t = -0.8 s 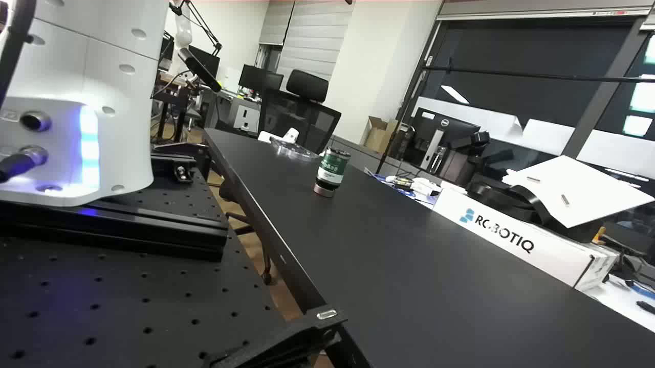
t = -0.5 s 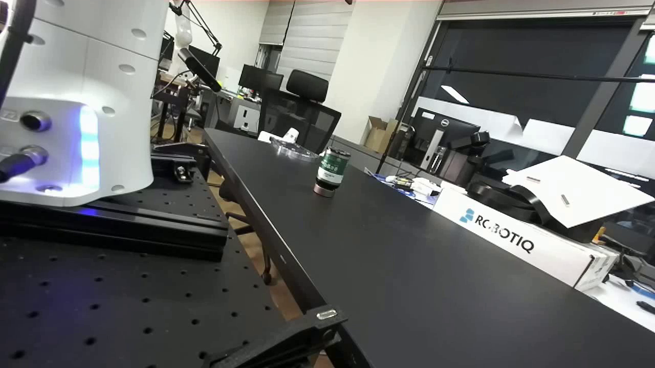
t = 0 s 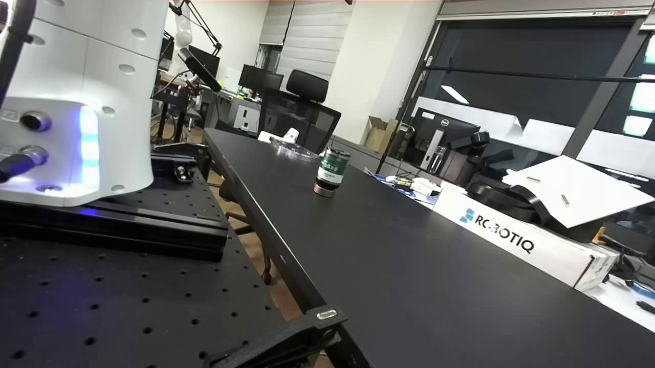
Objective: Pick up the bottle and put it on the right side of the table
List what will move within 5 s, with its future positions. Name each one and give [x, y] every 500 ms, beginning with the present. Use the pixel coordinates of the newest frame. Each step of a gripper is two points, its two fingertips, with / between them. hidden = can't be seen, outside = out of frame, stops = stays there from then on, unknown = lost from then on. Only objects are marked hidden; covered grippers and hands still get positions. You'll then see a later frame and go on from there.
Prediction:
green bottle with white label: [332, 172] [332, 172] [332, 172] [332, 172] [332, 172] [332, 172] [332, 172] [333, 173] [342, 169] [363, 144] [375, 123]
gripper: outside/[350, 2] [389, 25]/[356, 27] [373, 83]/[343, 80] [369, 92]/[339, 88] [365, 112]/[337, 106] [358, 137]/[332, 129] [353, 151]/[327, 141] [349, 161]/[324, 150] [352, 163]/[333, 155] [378, 132]/[358, 127] [391, 107]/[369, 104]

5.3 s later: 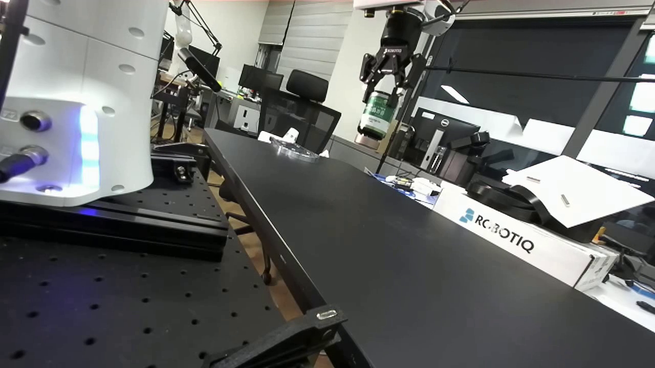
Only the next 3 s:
green bottle with white label: [376, 120] [428, 141] [481, 163] [504, 205] [508, 228] [506, 239] [505, 246]
gripper: [391, 107]/[368, 103] [420, 118]/[397, 114] [498, 147]/[471, 141] [531, 192]/[500, 182] [523, 233]/[493, 219] [525, 234]/[495, 220] [520, 241]/[491, 226]

